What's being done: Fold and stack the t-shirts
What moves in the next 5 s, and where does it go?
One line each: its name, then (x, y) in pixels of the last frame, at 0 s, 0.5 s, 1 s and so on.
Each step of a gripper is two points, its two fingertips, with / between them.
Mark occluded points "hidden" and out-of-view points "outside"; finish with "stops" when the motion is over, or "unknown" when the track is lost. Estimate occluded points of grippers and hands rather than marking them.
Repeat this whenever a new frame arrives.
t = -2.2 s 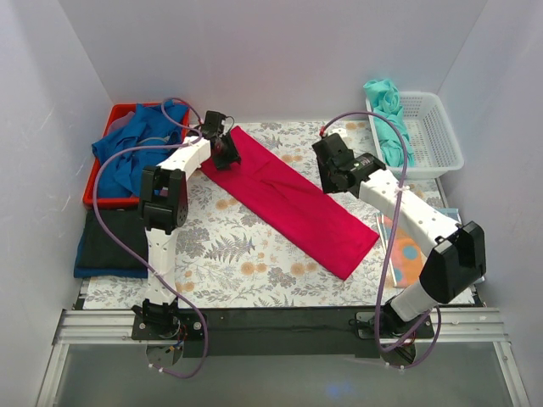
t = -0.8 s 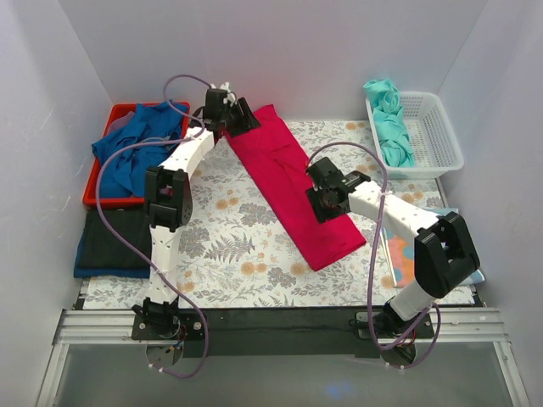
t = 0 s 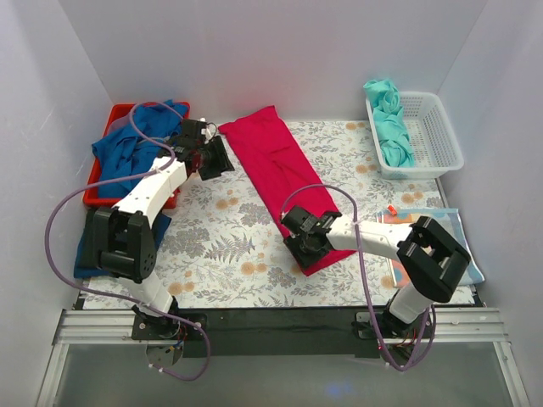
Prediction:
crimson t-shirt: (287, 188) (270, 202) (266, 206) stops
robot's left gripper: (222, 174)/(234, 169) (209, 179)/(222, 174) (203, 183)/(217, 177) (212, 234)/(225, 227) (224, 272)/(237, 265) (226, 295)/(240, 290) (232, 291)/(246, 286) (236, 289)/(250, 284) (238, 289)/(249, 284) (242, 288)/(246, 286) (242, 290)/(244, 289)
robot's right gripper: (303, 268)/(313, 261) (254, 286)/(262, 277) (246, 282)/(258, 272) (294, 282)/(309, 274) (305, 273)/(323, 268) (302, 275)/(319, 270) (298, 274)/(315, 269) (296, 275)/(311, 271) (295, 279)/(305, 276) (298, 281)/(300, 280) (306, 285)/(306, 285)

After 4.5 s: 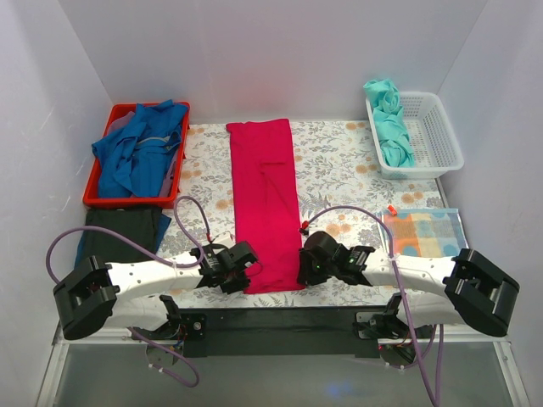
crimson t-shirt: (266, 206) (269, 209) (270, 217) (269, 218) (267, 204) (266, 193) (266, 186) (267, 183) (267, 182) (266, 180) (266, 174)
robot's left gripper: (242, 288)/(246, 286) (242, 290)/(244, 289) (242, 299)/(244, 298) (239, 302)/(241, 302) (236, 285)/(238, 284) (233, 223)/(235, 222) (237, 191)/(238, 190) (233, 165)/(243, 161) (235, 194)/(242, 192) (242, 193)/(248, 191) (237, 164)/(243, 162)
robot's right gripper: (298, 281)/(300, 280) (306, 285)/(306, 285) (310, 289)/(310, 289) (316, 293)/(316, 293) (310, 267)/(310, 267) (307, 220)/(307, 220) (295, 184)/(295, 184) (296, 164)/(305, 163) (296, 197)/(303, 196) (283, 177)/(290, 176) (295, 156)/(302, 155)

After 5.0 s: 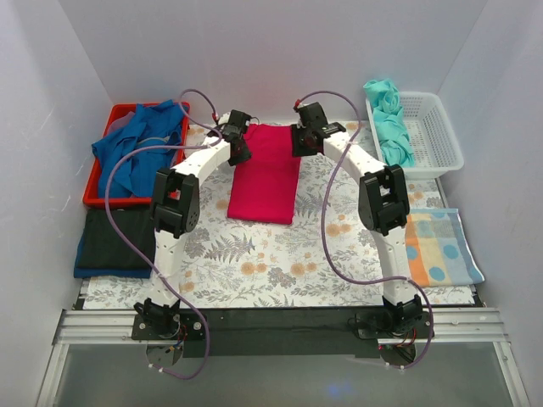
crimson t-shirt: (266, 174) (266, 174) (266, 174) (266, 174) (266, 180) (265, 199) (265, 218) (266, 218) (266, 210) (266, 203) (266, 202)
robot's left gripper: (239, 163)/(245, 160) (227, 203)/(238, 199) (228, 206)/(240, 203) (229, 217)/(237, 214) (233, 221)/(235, 220) (232, 235)/(233, 234) (227, 244)/(229, 243) (228, 226)/(229, 225) (234, 188)/(235, 187) (230, 178)/(237, 174) (229, 166)/(239, 162)
robot's right gripper: (293, 155)/(299, 154) (293, 206)/(307, 204) (284, 213)/(297, 212) (281, 215)/(292, 214) (287, 225)/(287, 225) (296, 235)/(296, 235) (299, 260)/(299, 260) (300, 234)/(300, 234) (300, 193)/(300, 193) (290, 178)/(292, 178) (290, 163)/(295, 163)

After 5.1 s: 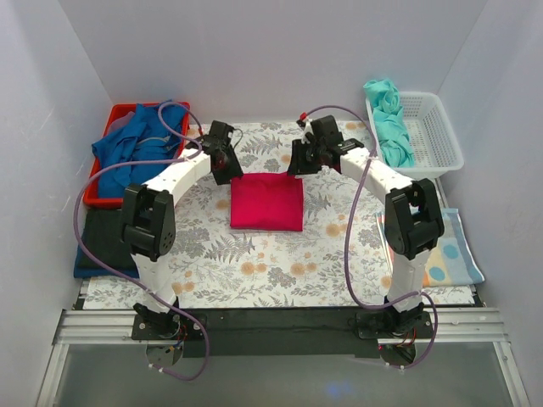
robot's left gripper: (231, 182)/(240, 178) (238, 184)/(247, 181) (242, 178)/(251, 175) (234, 170)/(245, 167) (225, 192)/(237, 189) (227, 202)/(237, 196) (229, 201)/(239, 194) (228, 199)/(238, 193) (228, 193)/(242, 185) (233, 199)/(246, 190) (253, 201)/(255, 200)
robot's right gripper: (287, 173)/(293, 173) (280, 180)/(285, 179) (292, 170)/(297, 170) (303, 166)/(312, 166) (308, 188)/(318, 187) (309, 191)/(319, 190) (310, 194)/(320, 193) stops

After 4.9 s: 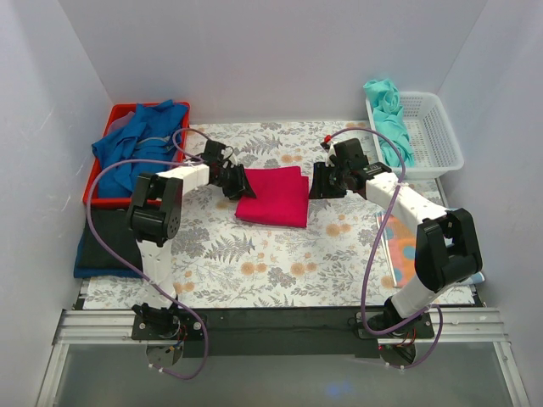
crimson t-shirt: (273, 197) (261, 195) (232, 213) (204, 229) (184, 234) (158, 236) (146, 232) (137, 228) (126, 225) (126, 230) (126, 234)
robot's left gripper: (251, 200)/(256, 198) (243, 199)/(246, 198) (203, 206)/(207, 206) (183, 228)/(187, 228) (160, 231)/(164, 229) (131, 229)/(134, 227) (114, 223)/(117, 221) (108, 221)/(110, 219) (93, 215)/(96, 212) (92, 220)/(98, 213) (90, 220)/(106, 201)
robot's right gripper: (309, 196)/(319, 196) (310, 198)/(319, 197) (309, 199)/(319, 198) (310, 204)/(319, 204) (311, 204)/(320, 204) (312, 206)/(321, 205) (312, 209)/(320, 208) stops

